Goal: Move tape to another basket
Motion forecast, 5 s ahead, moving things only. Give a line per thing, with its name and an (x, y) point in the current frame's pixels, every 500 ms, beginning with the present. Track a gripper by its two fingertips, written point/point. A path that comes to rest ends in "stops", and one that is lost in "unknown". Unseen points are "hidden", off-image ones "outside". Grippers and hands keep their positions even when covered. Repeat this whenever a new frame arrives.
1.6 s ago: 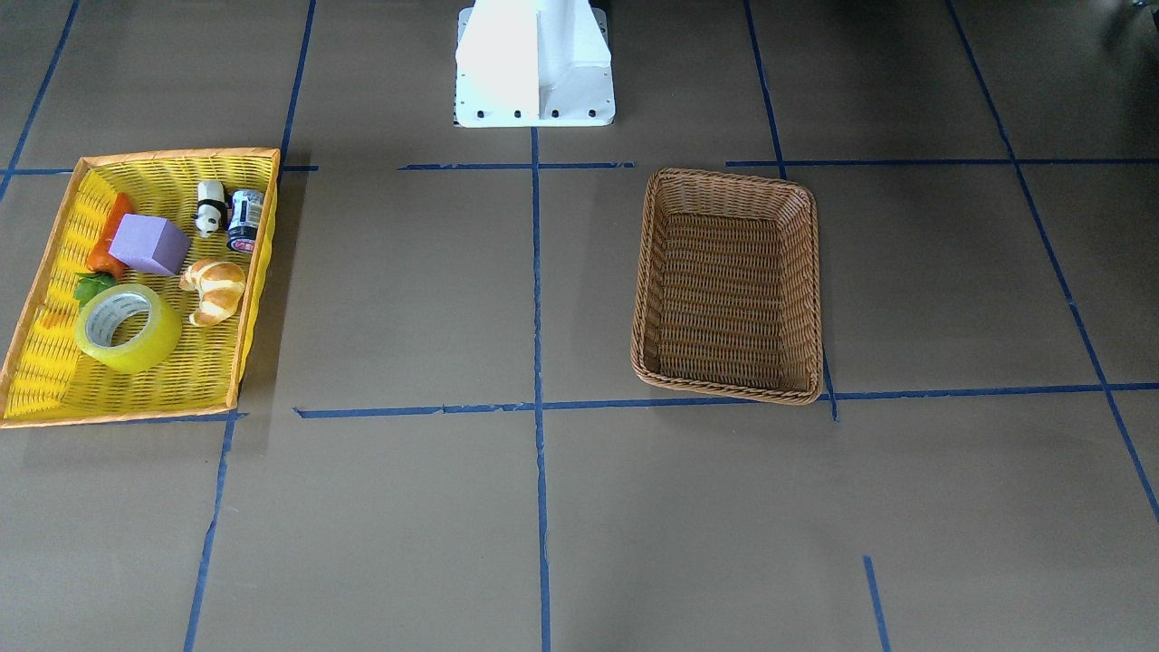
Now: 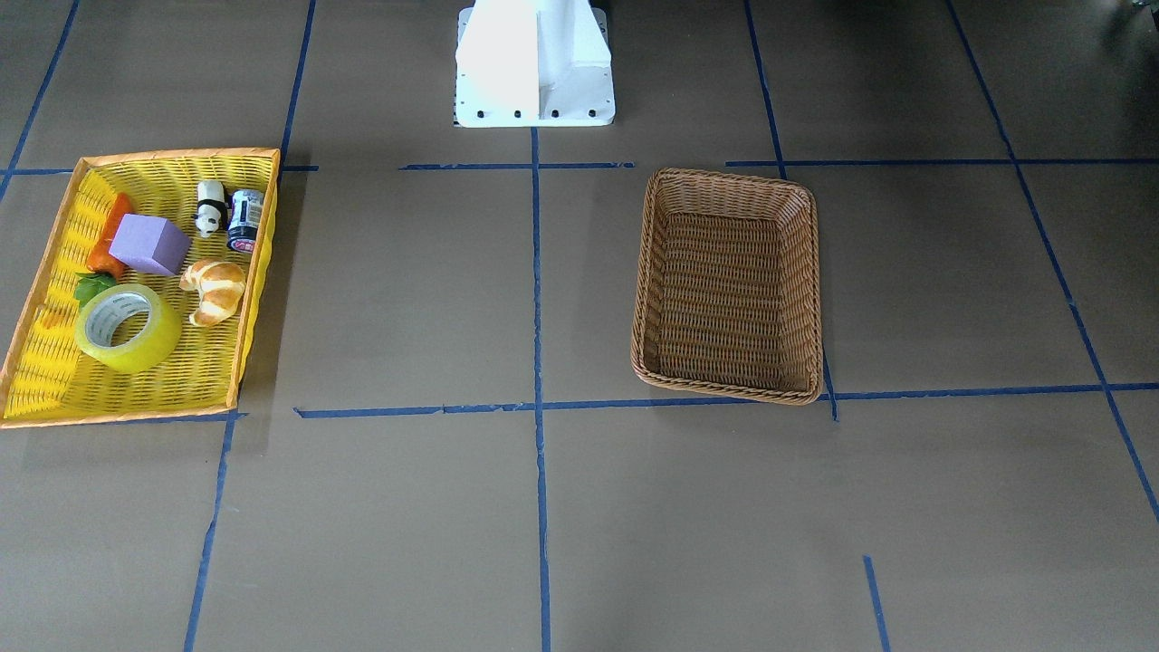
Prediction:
robot's right gripper: outside outside outside outside outside outside (51, 298)/outside (112, 311)/(42, 320) (128, 322)/(59, 330) (133, 330)/(65, 337) (125, 337)/(88, 341)

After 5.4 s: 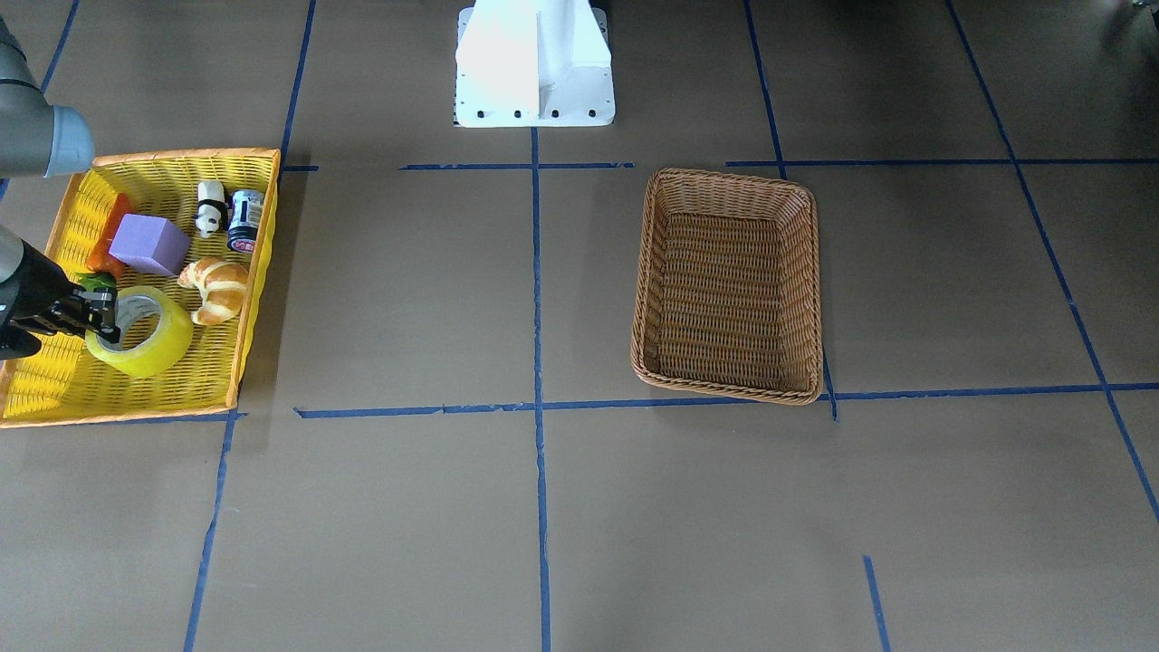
yellow tape roll: (139, 331) (182, 315) (224, 299) (300, 252) (384, 194) (426, 135) (464, 92) (501, 51) (535, 14) (538, 9) (543, 6)
robot's left gripper: outside outside outside (1131, 199)/(1078, 177) (1008, 208)/(964, 184) (864, 213)/(829, 188) (752, 156)/(739, 125) (678, 81)/(674, 46) (640, 32)/outside (580, 5)/outside outside
robot's right gripper: (115, 338)/(101, 340) (108, 333)/(93, 335) (180, 320)/(167, 323) (298, 270)/(288, 274) (375, 215)/(368, 221) (424, 158)/(419, 166) (477, 82)/(472, 92) (526, 29)/(521, 40) (532, 15)/(527, 27) (535, 11)/(530, 22) (538, 8)/(533, 19)

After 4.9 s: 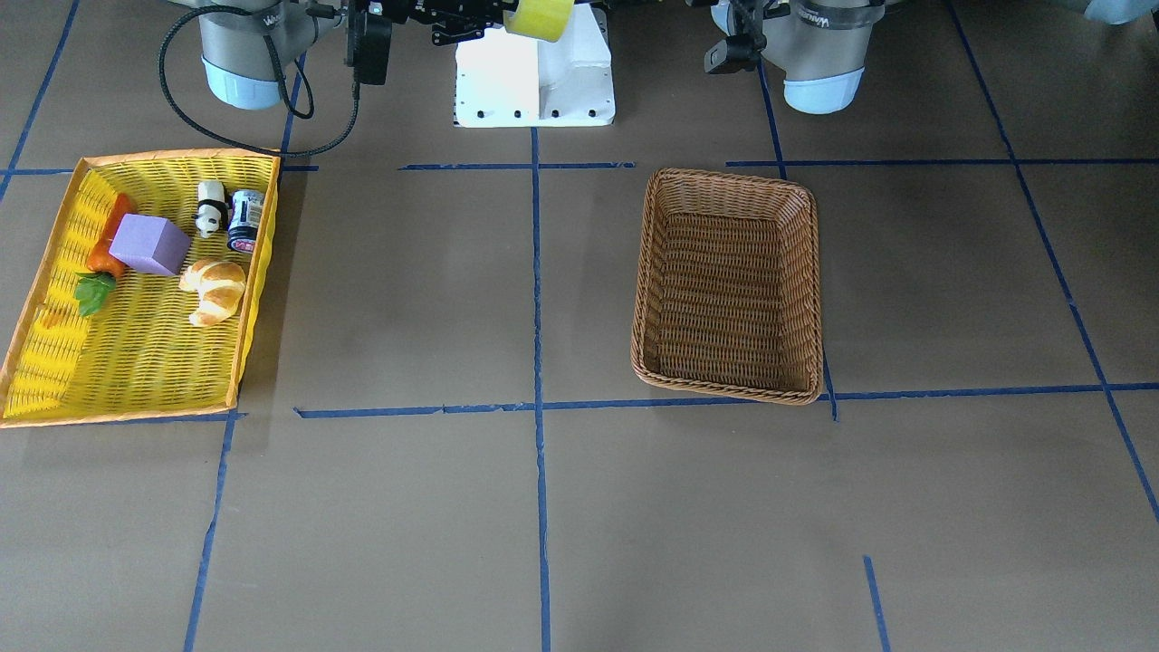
yellow tape roll: (541, 5) (550, 8) (558, 11) (568, 14) (587, 22) (606, 30) (625, 45) (653, 127) (684, 195) (721, 241) (734, 262)
robot's left gripper: outside outside outside outside outside outside (603, 23)/(602, 15) (617, 126)/(609, 121) (659, 195)/(647, 193) (691, 241)/(678, 240) (717, 274)/(703, 273)
robot's right gripper: (537, 9)/(532, 20) (541, 4)/(536, 15) (541, 3)/(537, 14) outside/(526, 25) outside/(512, 21) outside/(511, 20) (493, 26)/(470, 84) (396, 167)/(345, 206) (293, 275)/(220, 293) (171, 304)/(83, 324) (27, 285)/outside

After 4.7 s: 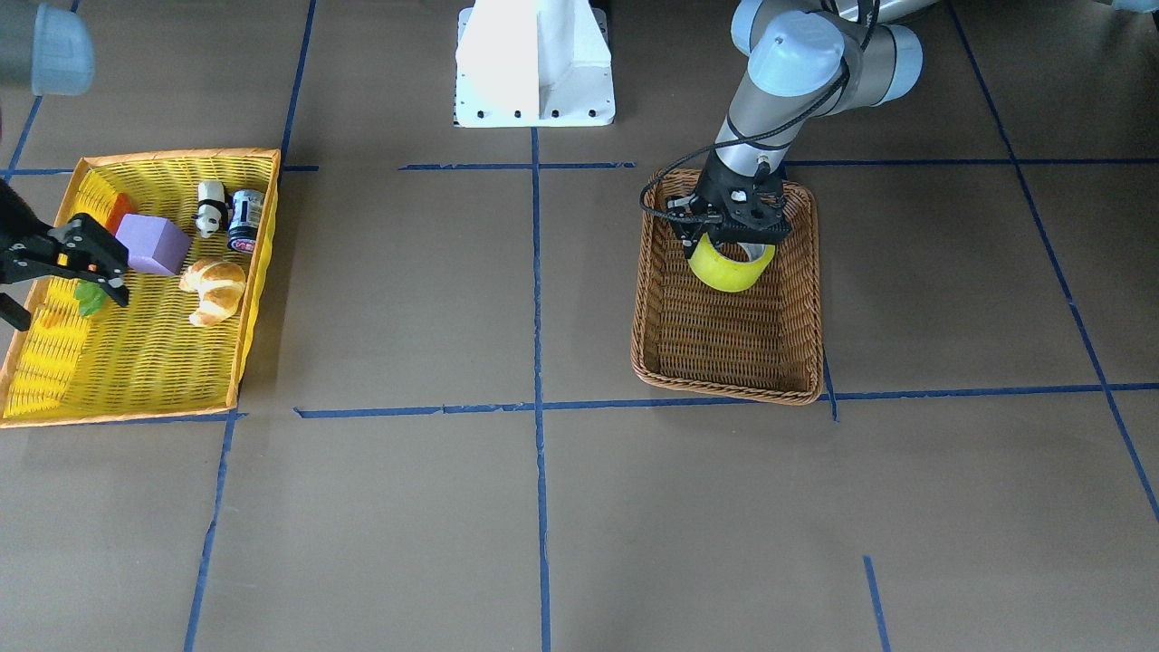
yellow tape roll: (732, 255) (734, 265) (737, 275) stops
robot's left gripper: (701, 255)/(688, 254) (727, 278)/(703, 276) (801, 282)/(736, 274) (958, 293)/(886, 277) (1157, 256)/(1089, 244) outside outside stops
robot's right gripper: (123, 301)/(33, 324) outside outside outside outside outside outside outside outside outside outside

